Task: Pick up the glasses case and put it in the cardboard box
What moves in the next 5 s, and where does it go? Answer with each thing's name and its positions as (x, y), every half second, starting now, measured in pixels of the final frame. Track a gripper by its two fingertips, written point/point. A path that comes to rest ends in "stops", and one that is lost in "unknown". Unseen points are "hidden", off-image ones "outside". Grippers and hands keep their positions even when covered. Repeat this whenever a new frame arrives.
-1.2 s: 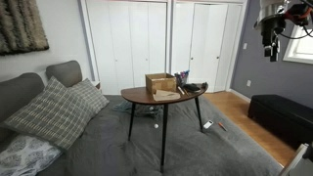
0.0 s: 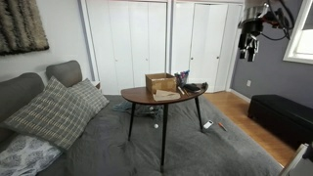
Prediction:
black glasses case: (192, 88) (192, 88) (192, 88) (192, 88) (192, 88) (192, 88) (192, 88) (192, 88) (192, 88) (192, 86) (197, 80)
gripper: (251, 61)/(244, 59) (228, 65)/(219, 65) (218, 73)/(208, 74) (214, 79)/(203, 81) (209, 82)/(198, 84) (204, 84)/(194, 86) (202, 85)/(192, 88) (200, 87)/(191, 90) (200, 89)/(191, 91) (199, 90)/(191, 91) (206, 83)/(198, 84)

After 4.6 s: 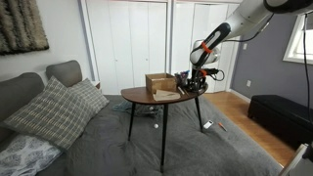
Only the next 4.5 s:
black glasses case: (192, 86) (198, 78) (186, 74) (173, 69) (164, 66) hidden hidden hidden hidden hidden
gripper: (199, 90)/(192, 91) (207, 80)/(199, 81) (197, 65)/(188, 65) (180, 65)/(172, 64) (168, 71)/(160, 70) (163, 76)/(155, 74) (161, 77)/(153, 76) (162, 75)/(152, 73) (176, 64)/(165, 62) (200, 57)/(189, 56)

